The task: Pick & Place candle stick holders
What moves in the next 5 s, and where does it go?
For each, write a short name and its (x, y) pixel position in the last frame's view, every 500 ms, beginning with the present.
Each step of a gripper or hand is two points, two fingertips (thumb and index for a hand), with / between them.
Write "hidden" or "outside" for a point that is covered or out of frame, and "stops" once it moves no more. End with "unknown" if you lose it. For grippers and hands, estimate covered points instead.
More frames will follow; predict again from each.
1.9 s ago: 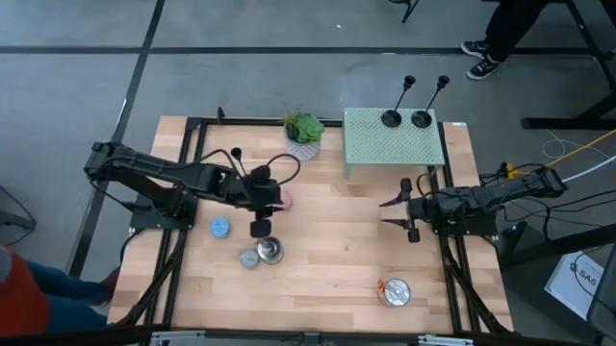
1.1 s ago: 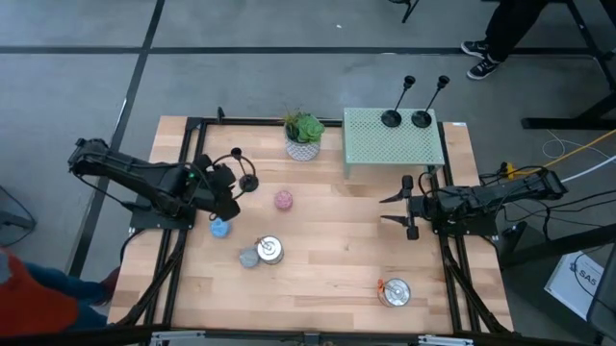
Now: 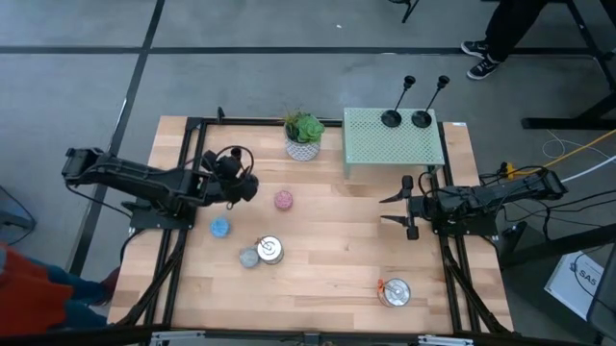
black candlestick holder: (244, 170) (244, 170) (253, 169) (264, 166) (284, 156) (310, 142) (335, 126) (354, 111) (362, 103) (360, 101) (358, 99)
robot's left gripper: (242, 160)/(250, 167) (247, 164)/(248, 165) (253, 164)/(254, 165) (267, 161)/(267, 162) (287, 152)/(287, 153) (315, 139)/(315, 139) (341, 120)/(341, 121) (360, 106)/(360, 107) (365, 99)/(365, 100) (363, 95)/(363, 96) (362, 94)/(362, 95)

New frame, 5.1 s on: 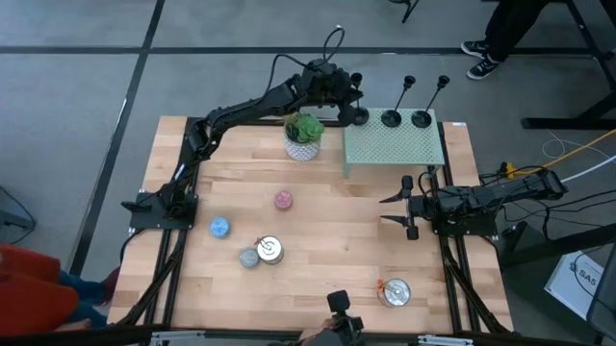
hand on the right: (330, 320)/(343, 328) (330, 318)/(342, 326) (328, 320)/(341, 328) (325, 334)/(338, 340) outside outside outside outside outside outside outside
robot's left gripper: (362, 94)/(363, 95) (361, 92)/(364, 97) (359, 91)/(362, 99) (355, 109)/(357, 116) (350, 133)/(350, 138) (340, 150)/(341, 154) (316, 160)/(316, 164) (303, 169)/(305, 175) (303, 172)/(306, 185) (293, 177)/(297, 193) (287, 187)/(293, 204)

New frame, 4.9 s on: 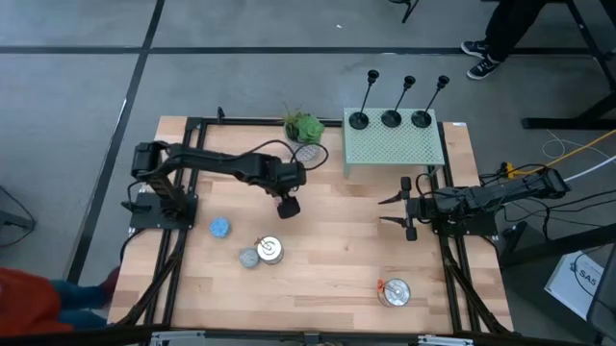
pink candle tin: (283, 200) (280, 198) (278, 197) (275, 195) (274, 193) (279, 191) (284, 188) (301, 175) (335, 146) (355, 146) (361, 143)
robot's left gripper: (288, 185)/(294, 202) (280, 188)/(288, 204) (280, 183)/(288, 199) (272, 185)/(280, 201) (266, 186)/(275, 202) (267, 186)/(275, 201) (272, 185)/(279, 200) (298, 168)/(303, 185) (334, 136)/(338, 155) (354, 136)/(358, 155) (359, 134)/(363, 153)

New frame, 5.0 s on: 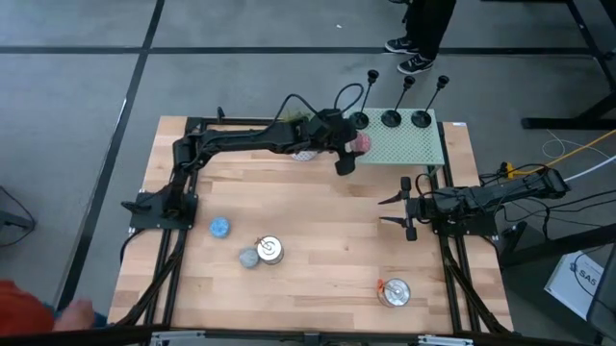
hand on the right: (74, 303)/(85, 298) (113, 290)/(126, 281) (113, 290)/(127, 281) (114, 290)/(127, 282) (114, 290)/(126, 282) (112, 291)/(125, 282) (109, 292)/(123, 283) (106, 293)/(121, 284) outside outside outside
robot's left gripper: (359, 134)/(363, 153) (357, 137)/(362, 154) (359, 130)/(364, 146) (358, 129)/(364, 147) (355, 123)/(362, 143) (339, 137)/(344, 159) (296, 161)/(303, 182) (238, 202)/(248, 220) (210, 223)/(216, 231) (218, 227)/(219, 227) (234, 210)/(234, 210)

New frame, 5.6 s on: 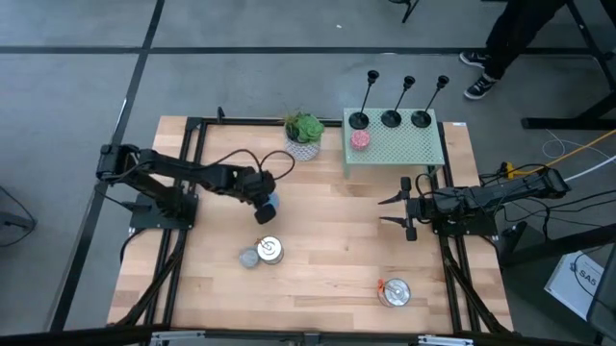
blue candle tin: (269, 202) (270, 201) (273, 203) (283, 205) (292, 206) (297, 206) (304, 207) (341, 207) (353, 207) stops
robot's left gripper: (270, 199)/(270, 199) (273, 199)/(273, 200) (269, 197)/(269, 197) (286, 202)/(286, 202) (302, 205)/(302, 205) (287, 202)/(287, 202) (290, 210)/(290, 210) (344, 207)/(344, 207) (324, 208)/(324, 208) (263, 231)/(263, 231) (252, 253)/(252, 253)

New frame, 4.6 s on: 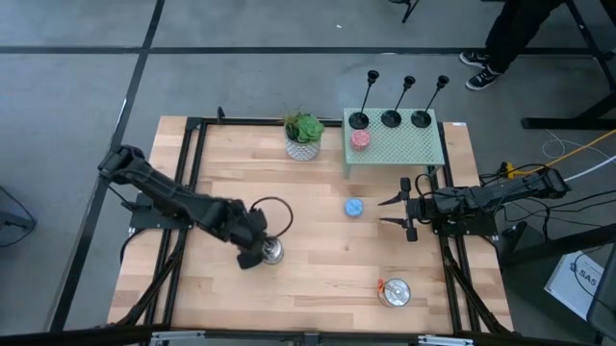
glass jar with silver lid: (269, 250) (278, 250) (318, 244) (342, 240) stops
gray candle tin: hidden (249, 258) (249, 258) (249, 258) hidden hidden hidden hidden (304, 210) (307, 208) (321, 203)
hand on the right: outside outside outside outside outside outside (23, 253)/(42, 248) (79, 282)/(99, 274) (102, 293)/(122, 284) stops
robot's left gripper: (254, 238)/(254, 239) (263, 256)/(263, 256) (329, 223)/(329, 223) (311, 221)/(311, 221) (253, 248)/(253, 248) (247, 262)/(247, 262) (255, 257)/(255, 257) (298, 230)/(298, 231) (321, 198)/(321, 198) (296, 212)/(296, 212) (312, 206)/(312, 206)

